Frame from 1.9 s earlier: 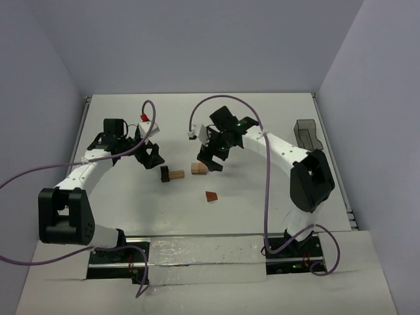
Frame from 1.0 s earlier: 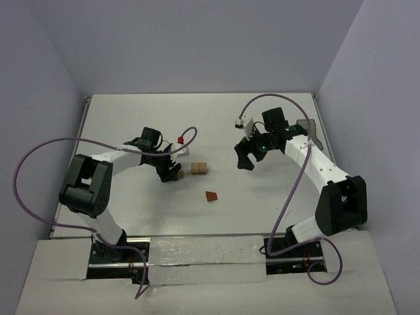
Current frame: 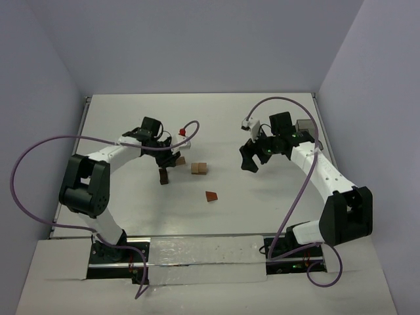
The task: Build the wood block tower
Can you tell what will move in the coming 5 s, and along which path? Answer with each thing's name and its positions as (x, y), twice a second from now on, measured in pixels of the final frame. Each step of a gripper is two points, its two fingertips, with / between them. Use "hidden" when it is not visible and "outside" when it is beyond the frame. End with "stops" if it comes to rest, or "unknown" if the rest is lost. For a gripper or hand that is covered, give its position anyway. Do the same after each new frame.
light wood rectangular block: (178, 161) (191, 152) (195, 161) (187, 174) (184, 180) (184, 180) (184, 180) (184, 180) (183, 181) (189, 165) (197, 163)
robot's left gripper: (174, 160)/(176, 166) (188, 150)/(188, 156) (193, 158)/(192, 165) (195, 161)/(194, 169) (189, 166)/(186, 176) (184, 173)/(179, 183) (187, 174)/(181, 183) (187, 177)/(181, 186) (184, 181)/(180, 186) (191, 164)/(189, 170) (198, 162)/(197, 167)

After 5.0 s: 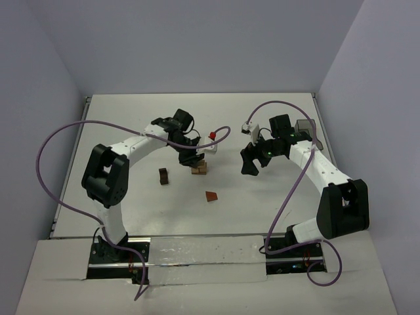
robot's left gripper: (198, 162)/(197, 167) (198, 162)/(198, 168) (199, 163)/(199, 168) (199, 160)/(199, 171) (183, 137)/(180, 155) (165, 171)/(159, 184) (164, 181)/(163, 186) (168, 174)/(168, 179) (167, 168)/(166, 182) (172, 164)/(167, 177) (173, 172)/(168, 181)

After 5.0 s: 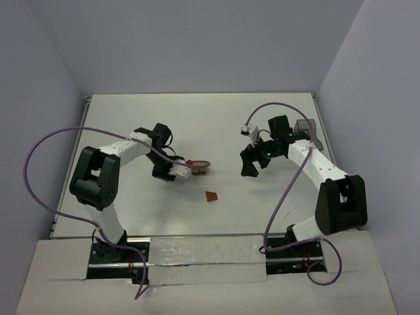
dark brown wood block: hidden hidden hidden hidden hidden (161, 173) (161, 173) (158, 170) (165, 151) (168, 140) (167, 142)
robot's left gripper: (173, 172)/(168, 181) (172, 169)/(166, 181) (168, 171)/(160, 182) (169, 174)/(161, 181) (170, 174)/(157, 183) (173, 159)/(168, 173) (156, 169)/(167, 175) (153, 173)/(162, 174) (163, 166)/(168, 166) (172, 139)/(174, 142) (173, 141)/(173, 145)
robot's right gripper: (242, 174)/(251, 161) (242, 174)/(251, 161) (241, 174)/(251, 161) (241, 174)/(251, 161) (241, 175)/(251, 161) (241, 175)/(251, 161) (241, 175)/(251, 162) (241, 175)/(251, 162) (240, 173)/(249, 160) (224, 133)/(231, 124) (199, 132)/(197, 122)

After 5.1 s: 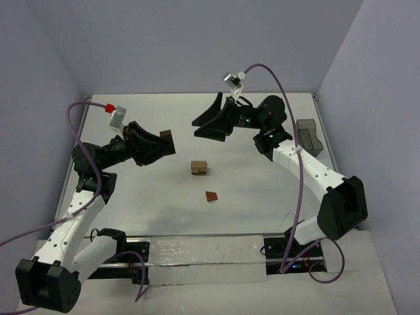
dark brown wood block: (167, 142) (167, 142) (168, 142) (169, 143) (220, 132) (242, 158) (242, 164) stops
robot's left gripper: (173, 142)/(173, 146) (173, 143)/(173, 147) (174, 143)/(174, 147) (174, 141)/(176, 150) (165, 137)/(174, 151) (159, 144)/(170, 149) stops
robot's right gripper: (194, 132)/(191, 123) (176, 135)/(173, 125) (169, 143)/(167, 134) (169, 142)/(168, 137) (216, 126)/(219, 120) (240, 162)/(242, 157) (239, 168)/(241, 162) (236, 175)/(241, 159) (240, 171)/(247, 157) (242, 168)/(247, 157) (243, 166)/(246, 159)

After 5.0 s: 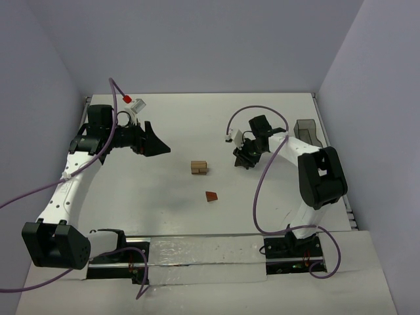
dark brown wood block: (241, 162) (236, 159) (221, 153) (211, 157) (201, 162) (199, 162) stops
robot's left gripper: (160, 144)/(170, 149) (160, 144)/(170, 148) (158, 142)/(167, 147) (150, 140)/(158, 141) stops
robot's right gripper: (243, 166)/(246, 159) (242, 162)/(244, 156) (220, 155)/(220, 148) (207, 161)/(207, 155) (202, 164)/(202, 158) stops

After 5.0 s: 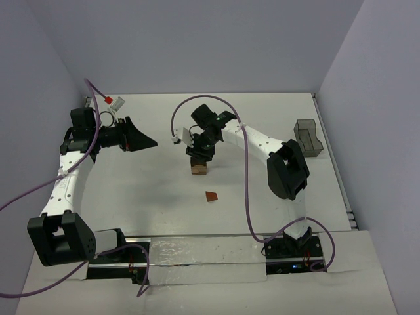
red-orange wedge block: (211, 196) (211, 196) (211, 196) (211, 196) (211, 196) (211, 196) (211, 196) (211, 196) (211, 196) (213, 194) (207, 186)
robot's left gripper: (151, 142)/(157, 142) (151, 142)/(157, 142) (150, 141)/(156, 142) (150, 144)/(156, 150) (150, 144)/(156, 151) (149, 142)/(155, 148) (149, 141)/(154, 148) (149, 143)/(154, 149) (149, 144)/(154, 149) (148, 143)/(153, 149) (147, 141)/(153, 146)
robot's right gripper: (200, 163)/(200, 157) (200, 170)/(201, 151) (199, 163)/(201, 142) (222, 184)/(221, 171) (213, 199)/(209, 184) (206, 201)/(201, 184) (209, 203)/(204, 187) (209, 205)/(204, 189) (209, 203)/(204, 189) (209, 200)/(207, 193) (204, 191)/(203, 184)

